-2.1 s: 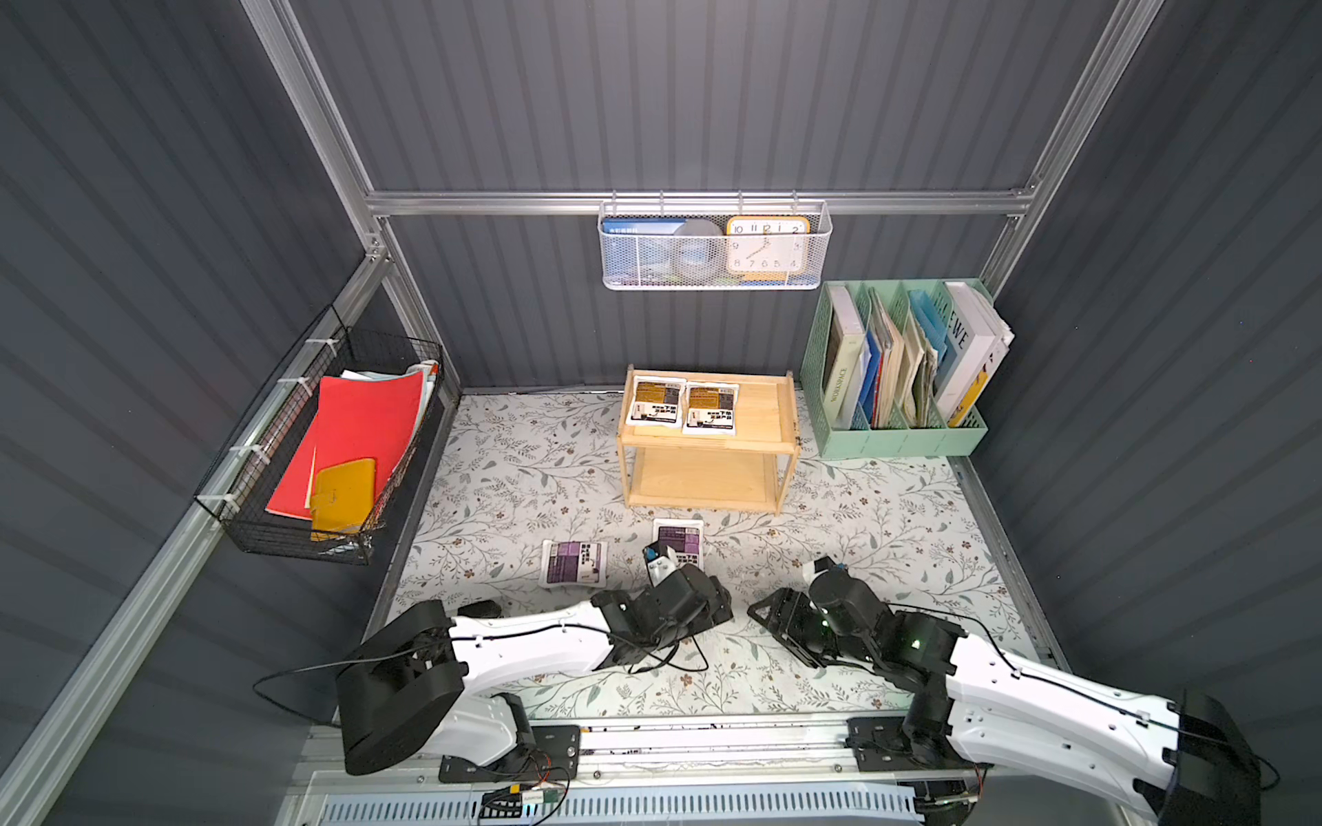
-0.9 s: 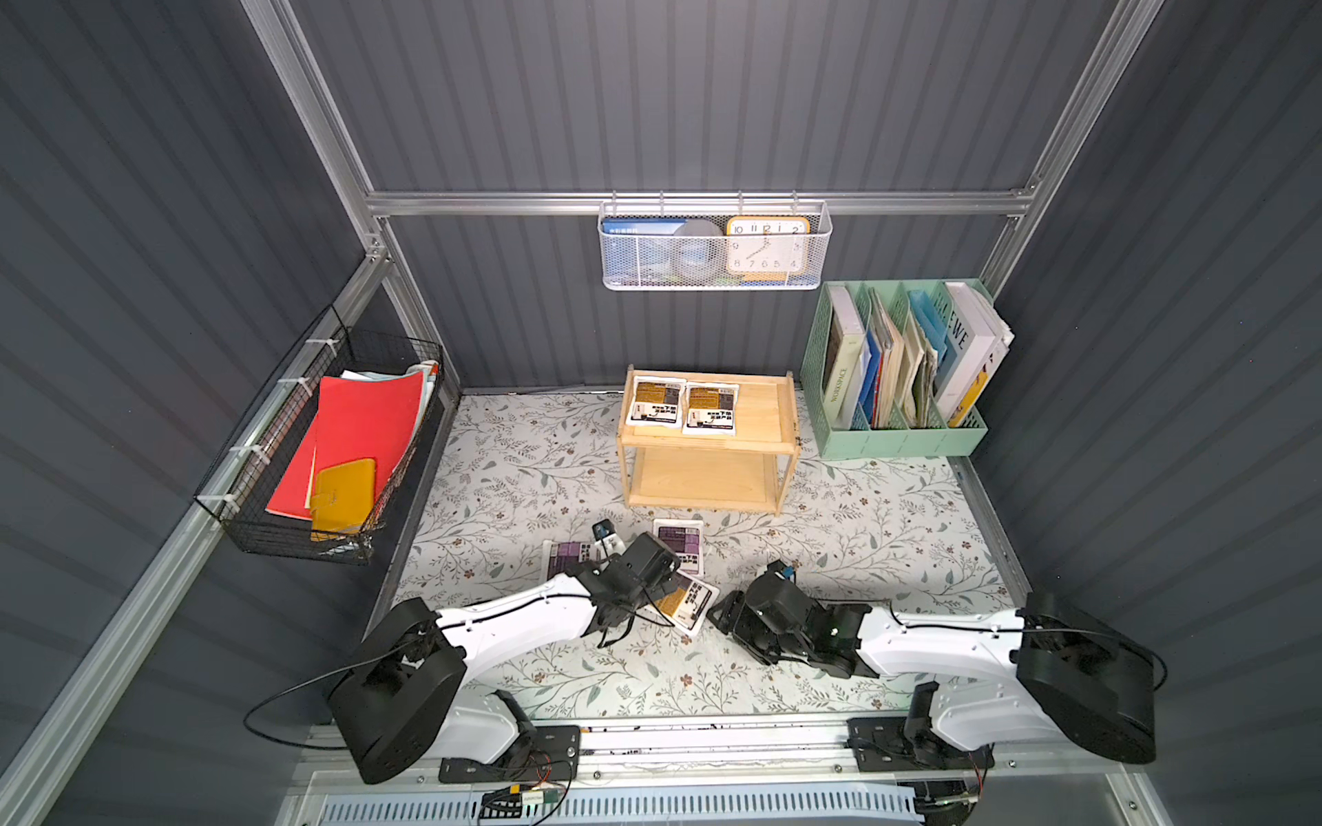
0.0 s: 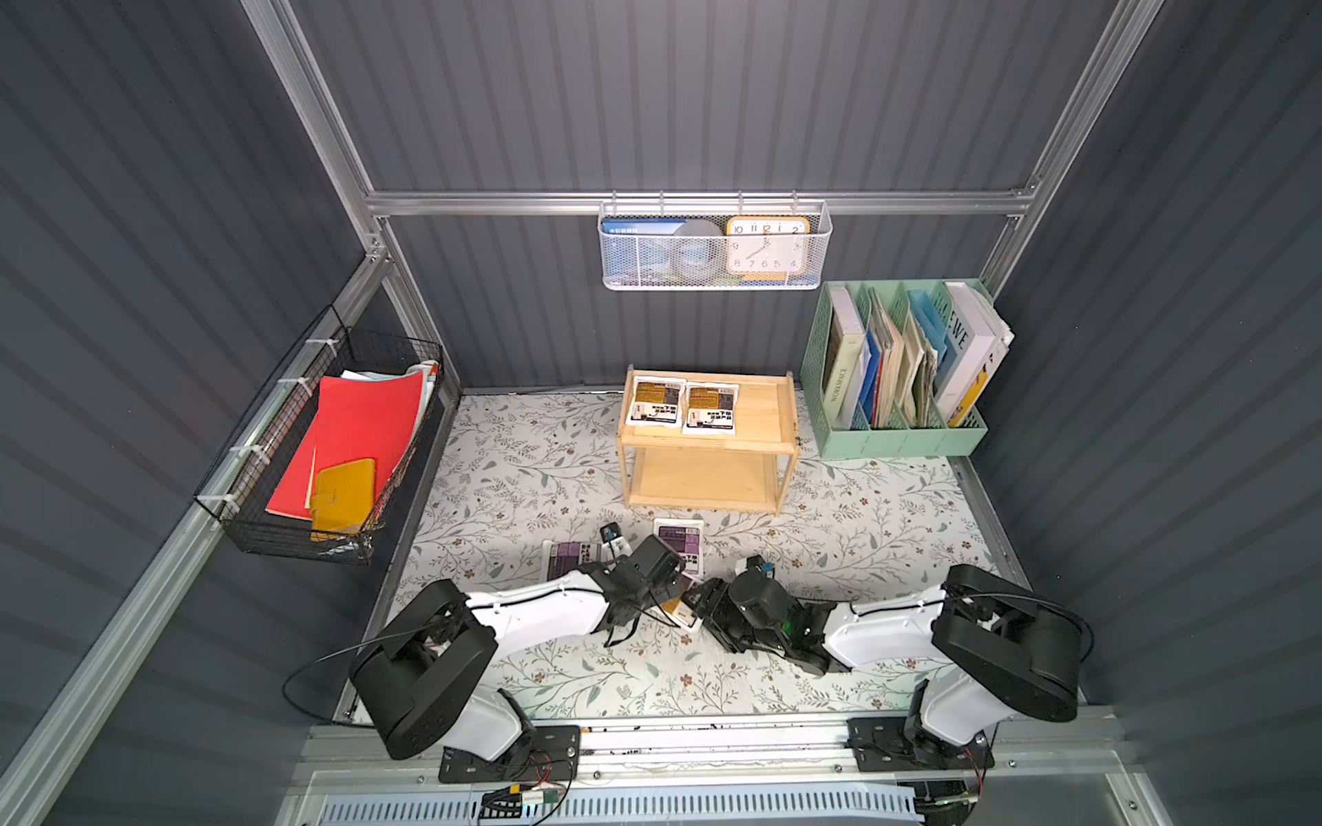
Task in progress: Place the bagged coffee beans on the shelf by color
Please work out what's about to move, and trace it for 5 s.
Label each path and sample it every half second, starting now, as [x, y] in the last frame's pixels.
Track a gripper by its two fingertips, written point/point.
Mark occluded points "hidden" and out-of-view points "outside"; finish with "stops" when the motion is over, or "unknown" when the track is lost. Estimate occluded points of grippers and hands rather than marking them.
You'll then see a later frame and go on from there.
yellow coffee bag: [675, 599] [675, 599] [675, 597] [686, 595] [717, 572] [752, 496] [780, 429] [774, 401] [768, 406] stops
robot's left gripper: [621, 595]/[667, 575] [621, 590]/[668, 573] [622, 593]/[669, 575] [629, 569]/[678, 549] [615, 470]/[664, 445] [598, 400]/[643, 373] [610, 370]/[652, 345] [615, 369]/[657, 344] stops
robot's right gripper: [683, 597]/[702, 618] [680, 594]/[696, 614] [685, 603]/[686, 607] [699, 605]/[700, 606] [727, 580]/[728, 581] [764, 500]/[764, 501] [778, 439]/[779, 441] [769, 409]/[770, 410] [764, 412]/[764, 417] [755, 394]/[758, 428] [756, 398]/[767, 447]

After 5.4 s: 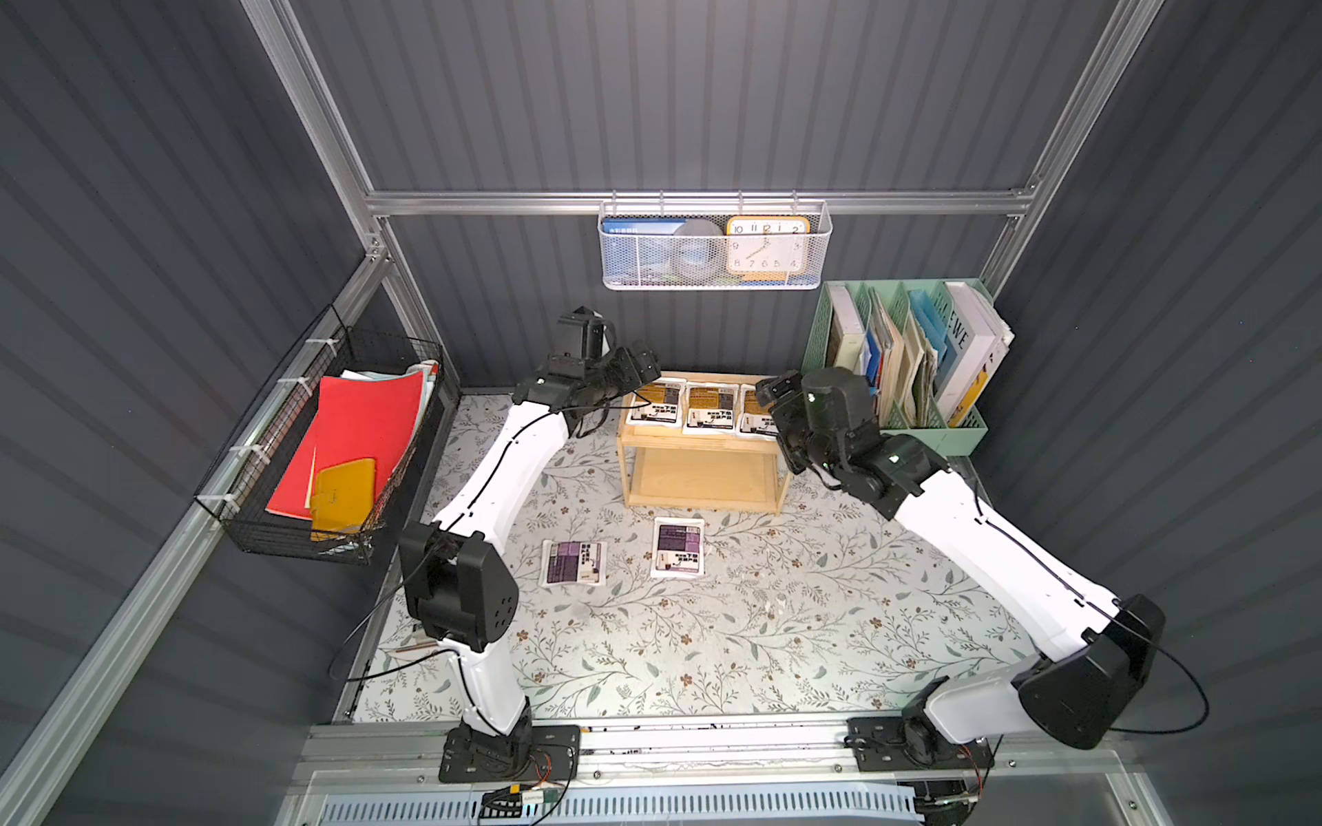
robot's left gripper: [617, 380]/[658, 359] [607, 397]/[650, 377] [607, 402]/[650, 382] [607, 402]/[650, 382] [602, 403]/[646, 383] [581, 411]/[625, 391] [606, 432]/[645, 414] [644, 434]/[683, 417] [603, 433]/[645, 408] [599, 507]/[643, 487] [625, 535]/[668, 521]
robot's right gripper: [759, 383]/[782, 429] [733, 389]/[758, 430] [738, 383]/[762, 425] [742, 380]/[765, 422] [742, 375]/[763, 416] [754, 409]/[778, 447] [797, 516]/[831, 550] [802, 532]/[838, 564] [809, 551]/[845, 585] [796, 579]/[831, 611] [783, 578]/[815, 607]

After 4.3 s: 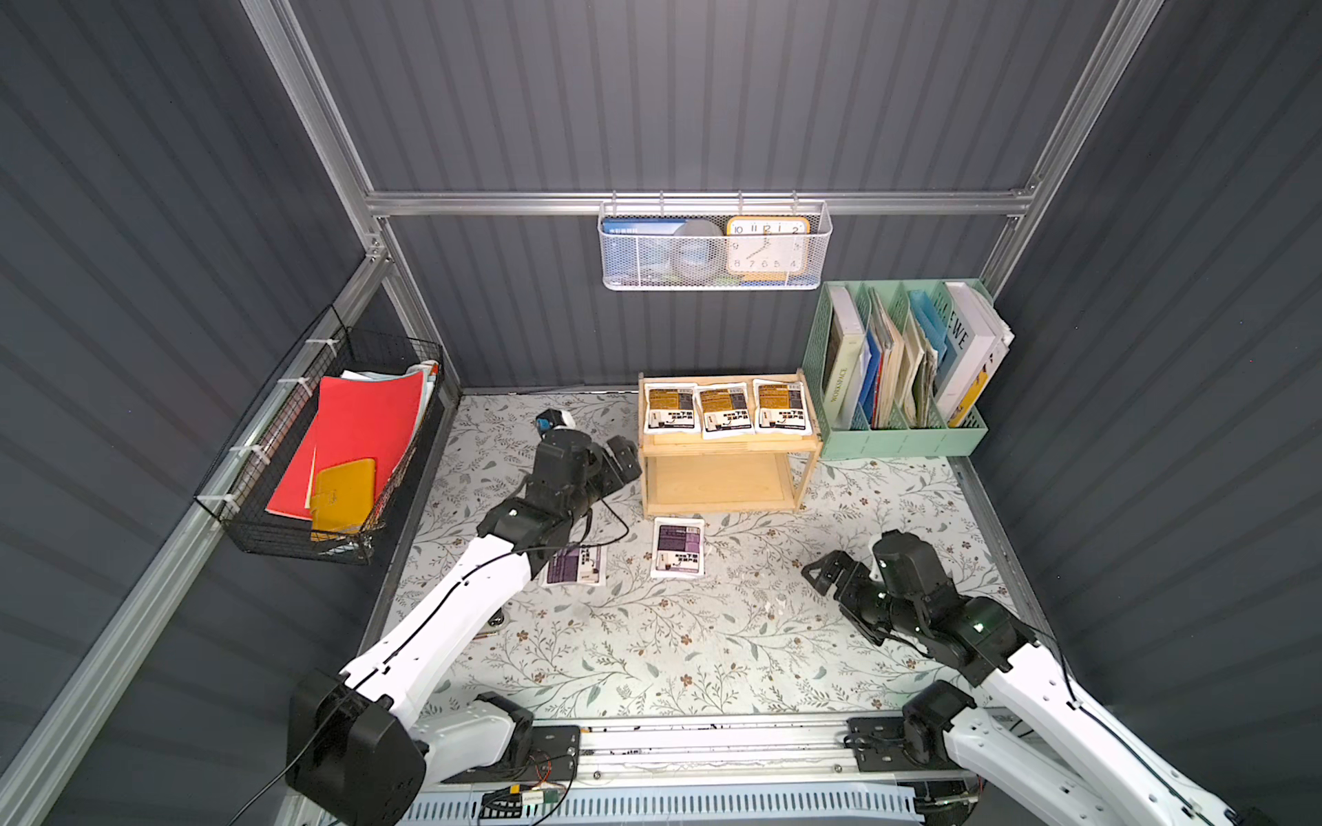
purple coffee bag: [678, 547] [678, 547] [678, 547] [686, 548] [719, 551] [721, 549] [721, 549] [719, 549] [716, 549] [714, 551] [713, 562]
robot's left gripper: [589, 471]/[632, 447] [617, 530]/[660, 514] [636, 548]/[677, 537] [664, 552]/[706, 545] [729, 568]/[775, 569] [654, 534]/[701, 522] [644, 543]/[692, 535] [639, 546]/[686, 540] stops
robot's right gripper: [803, 571]/[839, 604] [788, 578]/[819, 609] [783, 578]/[816, 608] [798, 570]/[826, 604] [817, 578]/[845, 613] [781, 585]/[814, 617] [758, 567]/[787, 599] [743, 559]/[770, 589] [726, 546]/[746, 571] [722, 546]/[733, 563] [727, 567]/[727, 568]

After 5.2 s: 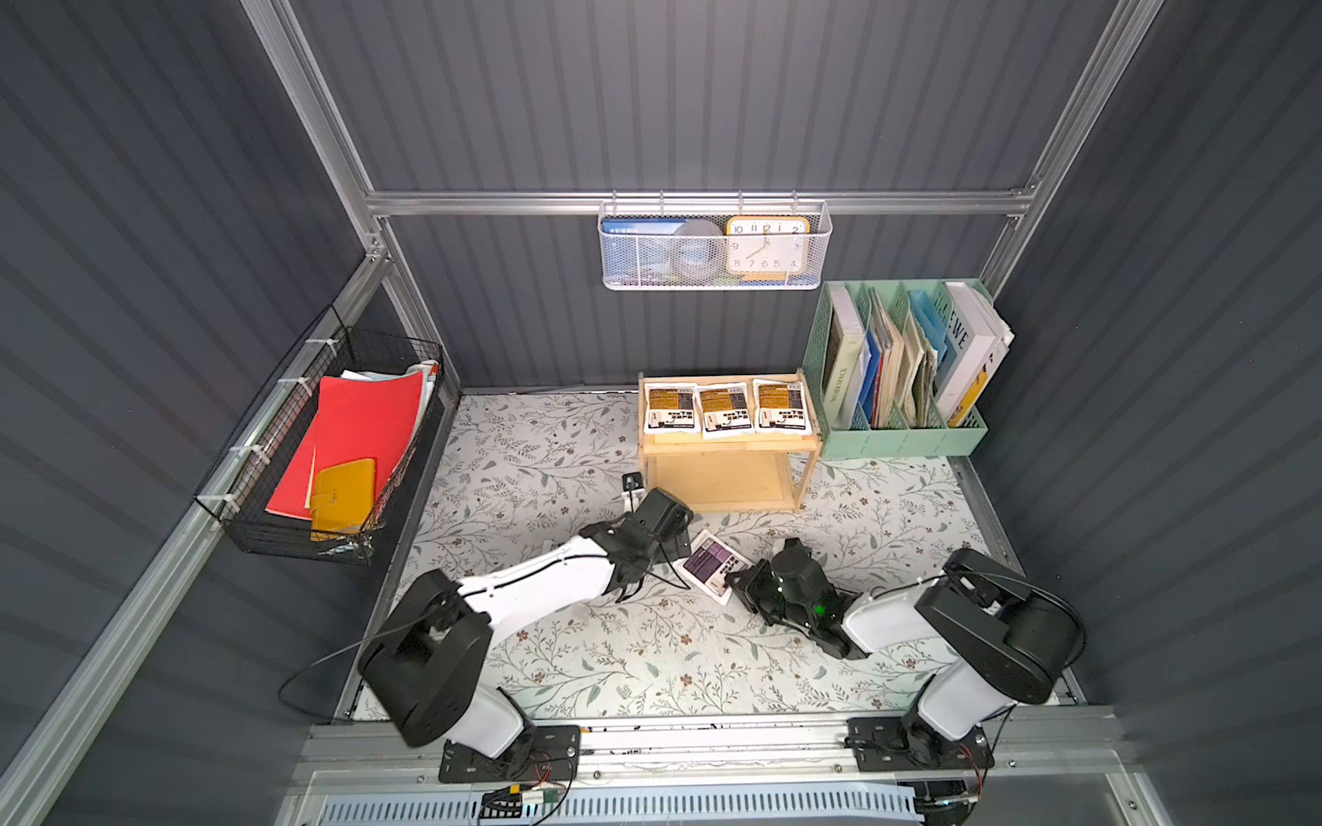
purple coffee bag: [713, 566] [711, 564] [714, 528] [701, 496] [688, 475] stops
robot's left gripper: [629, 538]/[678, 528] [596, 526]/[644, 503] [559, 496]/[596, 463] [552, 492]/[581, 456] [557, 485]/[585, 450] [559, 483]/[586, 448] [559, 483]/[585, 449] [558, 482]/[585, 448] [553, 480]/[582, 447] [540, 515]/[573, 481] [539, 540]/[574, 507]
robot's right gripper: [727, 579]/[727, 579] [724, 575]/[724, 575] [720, 539]/[720, 539] [699, 506]/[699, 506] [686, 480]/[686, 480] [683, 484]/[683, 485] [681, 469]/[683, 493] [687, 467]/[691, 502] [702, 474]/[708, 508] [708, 481]/[721, 514] [718, 527]/[742, 556]

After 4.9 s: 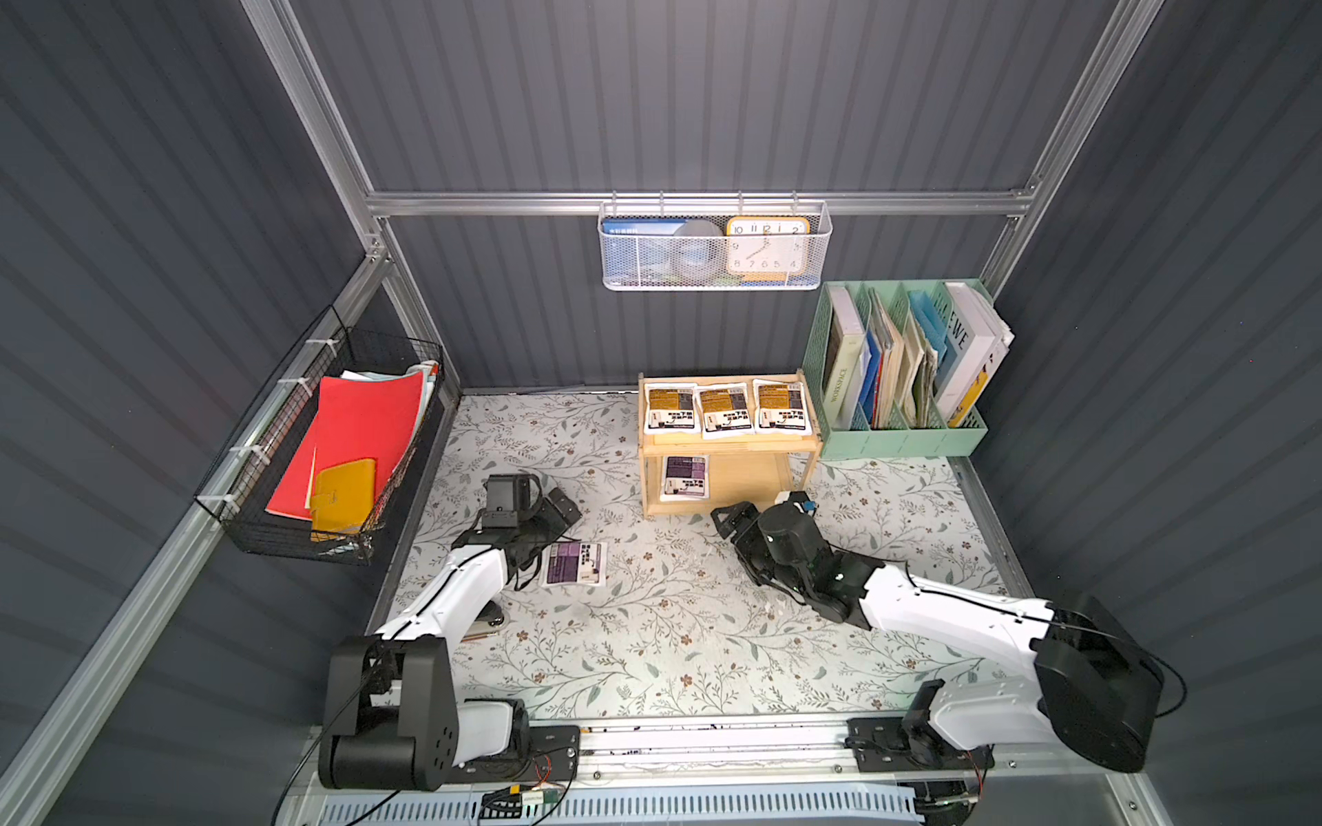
purple coffee bag: [574, 562] [574, 562] [574, 562] [574, 562] [574, 562] [593, 559] [603, 559] [602, 560] [599, 560] [597, 560] [616, 570]
robot's left gripper: [539, 538]/[574, 505] [558, 551]/[593, 520] [571, 550]/[605, 519] [540, 556]/[579, 523] [541, 584]/[577, 546] [562, 567]/[599, 533] [552, 560]/[590, 527] [547, 577]/[586, 544] stops
robot's right gripper: [713, 514]/[736, 543] [728, 556]/[755, 582] [713, 573]/[744, 597] [663, 572]/[694, 591] [636, 559]/[664, 580] [652, 567]/[679, 588] [640, 563]/[667, 584] [623, 555]/[647, 578] [618, 554]/[639, 578] [609, 550]/[619, 566] [621, 567]/[621, 567]

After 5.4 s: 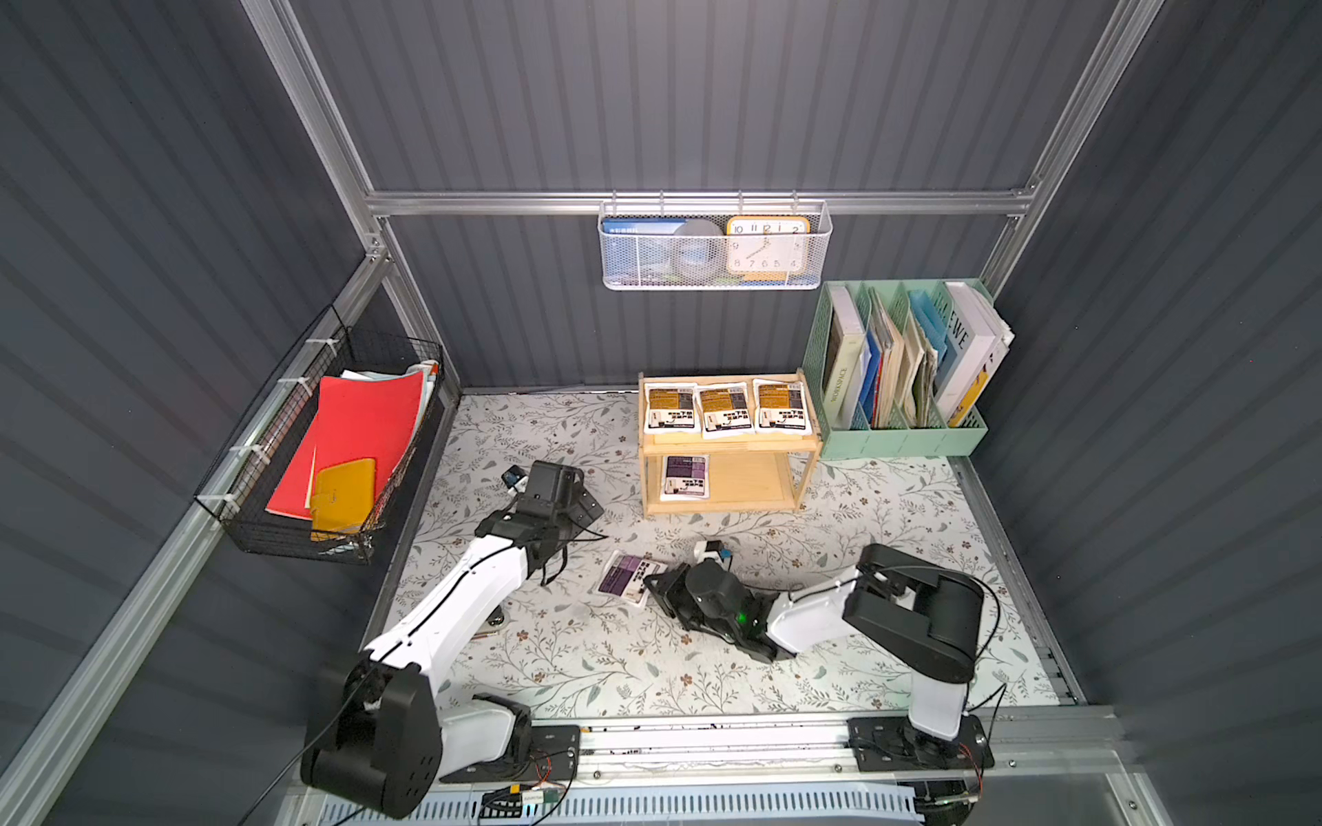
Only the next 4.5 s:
purple coffee bag: [632, 578] [693, 563] [749, 549] [780, 540] [768, 517] [756, 495] [745, 477] stops
robot's left gripper: [547, 535]/[587, 501] [555, 542]/[594, 509] [583, 544]/[616, 511] [593, 539]/[624, 506] [595, 537]/[626, 505] [598, 539]/[629, 508] [598, 539]/[629, 508] [599, 538]/[629, 507] [597, 538]/[628, 506] [584, 530]/[617, 498]
robot's right gripper: [646, 581]/[646, 581] [703, 585]/[703, 585] [769, 556]/[769, 556] [788, 548]/[788, 548] [755, 514]/[755, 514] [751, 487]/[751, 487] [748, 481]/[748, 481] [742, 474]/[741, 491] [747, 464]/[745, 499] [742, 484]/[747, 523]

